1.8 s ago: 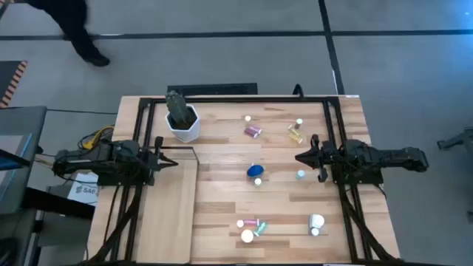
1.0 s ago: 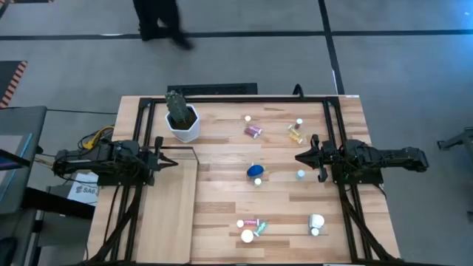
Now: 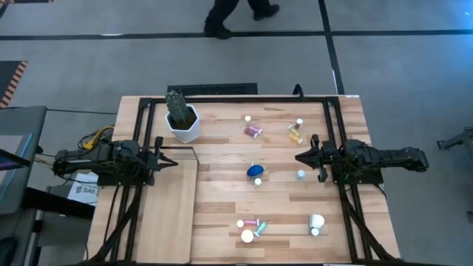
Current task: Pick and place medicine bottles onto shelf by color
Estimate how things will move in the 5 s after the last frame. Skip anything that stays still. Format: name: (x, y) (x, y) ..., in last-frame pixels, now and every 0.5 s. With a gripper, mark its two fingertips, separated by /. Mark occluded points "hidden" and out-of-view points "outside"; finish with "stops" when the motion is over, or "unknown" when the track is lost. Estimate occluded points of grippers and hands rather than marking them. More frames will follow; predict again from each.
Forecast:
robot's left gripper: (178, 165)/(178, 165) (179, 161)/(179, 161) (180, 152)/(180, 152) (179, 148)/(179, 148) (176, 139)/(176, 139) (169, 128)/(169, 128) (155, 124)/(155, 124) (171, 129)/(171, 129) (214, 160)/(214, 160) (237, 187)/(237, 187) (250, 191)/(250, 191)

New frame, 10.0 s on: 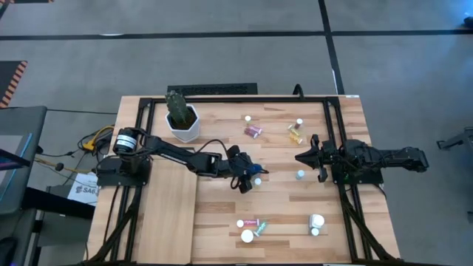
blue-capped medicine bottle: (255, 171) (255, 171) (256, 171) (256, 171) (257, 169) (258, 166) (259, 163) (218, 167) (184, 169) (174, 166) (165, 164)
robot's left gripper: (251, 165)/(255, 174) (251, 165)/(254, 173) (255, 166)/(257, 174) (255, 164)/(257, 172) (255, 165)/(258, 173) (255, 165)/(257, 173) (256, 155)/(259, 163) (218, 157)/(222, 164) (171, 166)/(178, 170) (161, 165)/(168, 166) (160, 165)/(167, 167)

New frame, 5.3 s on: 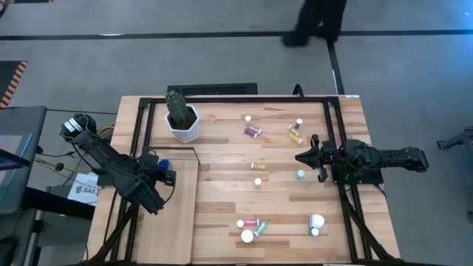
blue-capped medicine bottle: (163, 167) (160, 172) (158, 175) stops
robot's left gripper: (158, 168)/(165, 169) (152, 169)/(162, 172) (155, 167)/(165, 170) (173, 156)/(182, 160) (207, 148)/(213, 157) (244, 155)/(247, 166) (261, 166)/(263, 177) (262, 170)/(265, 180) (260, 175)/(263, 185) (259, 177)/(262, 187) (258, 179)/(259, 182)

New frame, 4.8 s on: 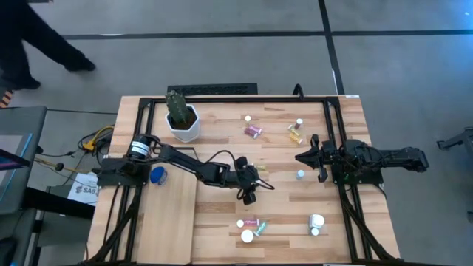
small white-capped bottle: hidden hidden hidden (211, 171) (194, 171) (184, 169) (180, 166) (182, 166) (185, 167) (188, 171) hidden
robot's left gripper: (258, 178)/(260, 184) (260, 177)/(261, 180) (246, 162)/(248, 165) (214, 168)/(216, 171) (193, 171)/(195, 173) (181, 165)/(184, 167) (178, 163)/(181, 165) (182, 162)/(185, 165) (187, 164)/(189, 167) (191, 167)/(193, 171) (193, 168)/(195, 172)

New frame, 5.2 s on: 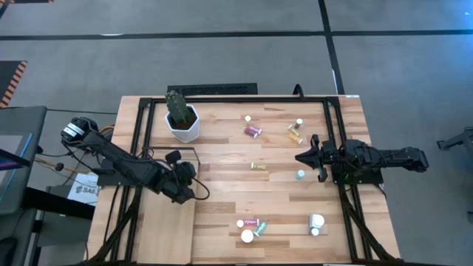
small white-capped bottle: hidden (198, 177) (190, 169) (188, 166) (189, 167) (190, 167) (191, 167) hidden hidden hidden hidden
robot's left gripper: (194, 171)/(195, 174) (201, 173)/(202, 177) (191, 166)/(195, 168) (189, 164)/(193, 166) (189, 165)/(194, 167) (188, 163)/(194, 166) (189, 163)/(196, 166) (195, 164)/(202, 168) (226, 155)/(231, 161) (247, 154)/(250, 161) (261, 151)/(264, 158)

